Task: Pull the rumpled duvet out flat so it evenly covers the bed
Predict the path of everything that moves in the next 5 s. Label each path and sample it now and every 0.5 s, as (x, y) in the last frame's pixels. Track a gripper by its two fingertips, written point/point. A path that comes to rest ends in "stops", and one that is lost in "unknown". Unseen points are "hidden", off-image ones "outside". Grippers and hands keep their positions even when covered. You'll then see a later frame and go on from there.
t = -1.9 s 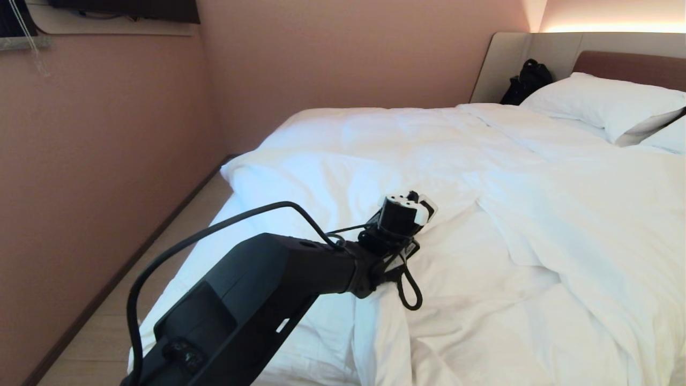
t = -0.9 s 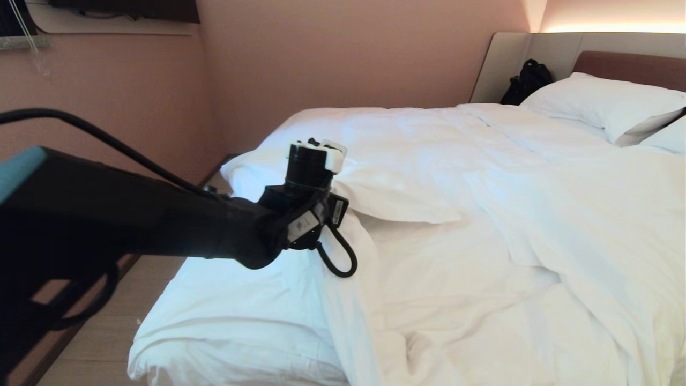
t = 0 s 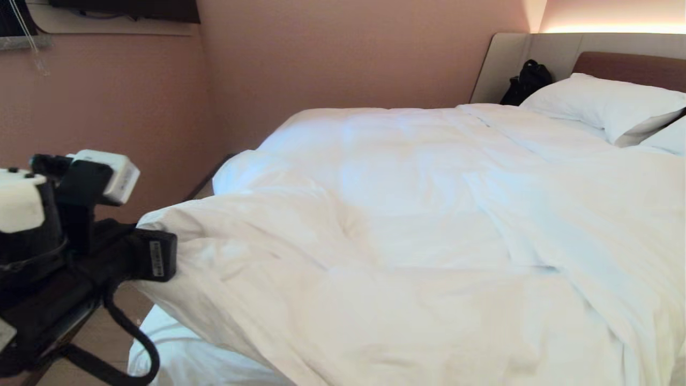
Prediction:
white duvet: (432, 237) (418, 245) stops
robot's left gripper: (162, 219)/(167, 220) (120, 298)/(125, 299) (107, 337)/(142, 342) (68, 373)/outside outside/(44, 363) (93, 225)/(95, 225) (231, 178)/(233, 177) (277, 199)/(278, 199) (278, 222)/(298, 221) (274, 229)/(314, 232) (279, 240)/(324, 247)

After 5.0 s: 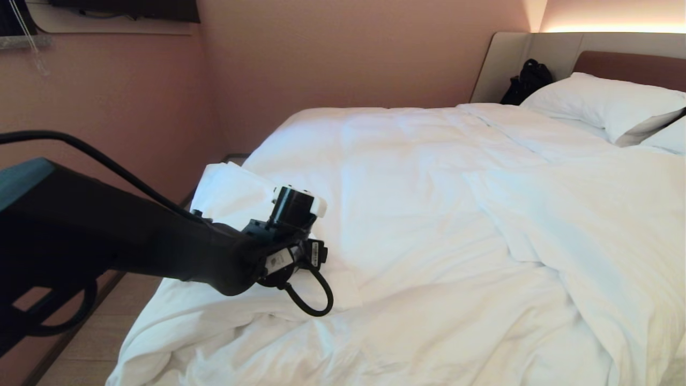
white duvet: (421, 247) (421, 247) (421, 247) (421, 247) (420, 246) (416, 245) (403, 246) (398, 248) (396, 251) stops
robot's left gripper: (279, 240)/(324, 247) (273, 243)/(317, 249) (278, 247)/(304, 251) (287, 238)/(289, 238) (263, 208)/(265, 208) (198, 189)/(201, 189) (115, 214)/(118, 213) (30, 272)/(33, 270) outside/(1, 321) outside outside

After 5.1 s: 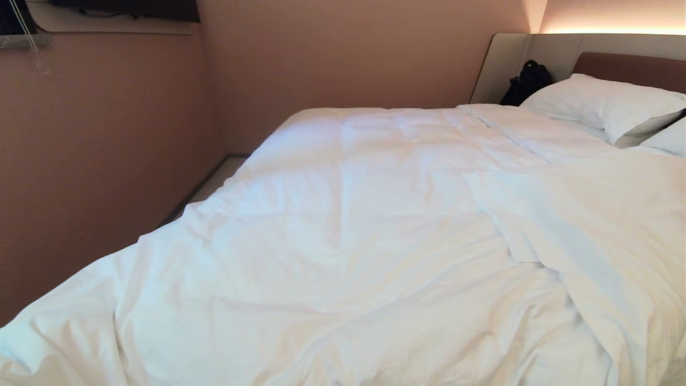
white duvet: (396, 254) (410, 253) (418, 252) stops
robot's left gripper: outside outside outside outside (29, 263)/(31, 261) (68, 283)/(69, 282) (62, 303)/(63, 303) (61, 316)/(62, 315) (52, 361)/(52, 361) outside outside

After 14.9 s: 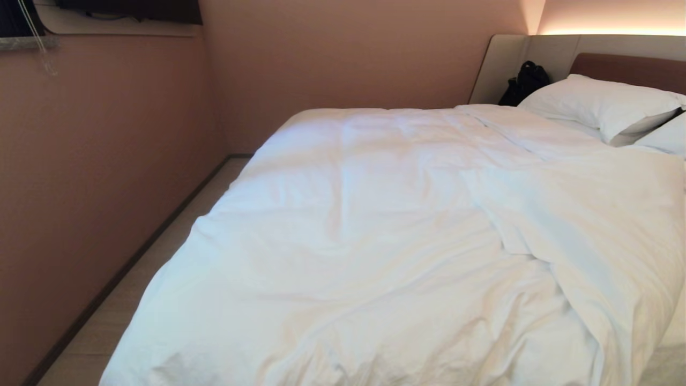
white duvet: (413, 249) (400, 242) (399, 241) (380, 240) (347, 239) (310, 239) (280, 238) (253, 235) (224, 232) (217, 230) (213, 229)

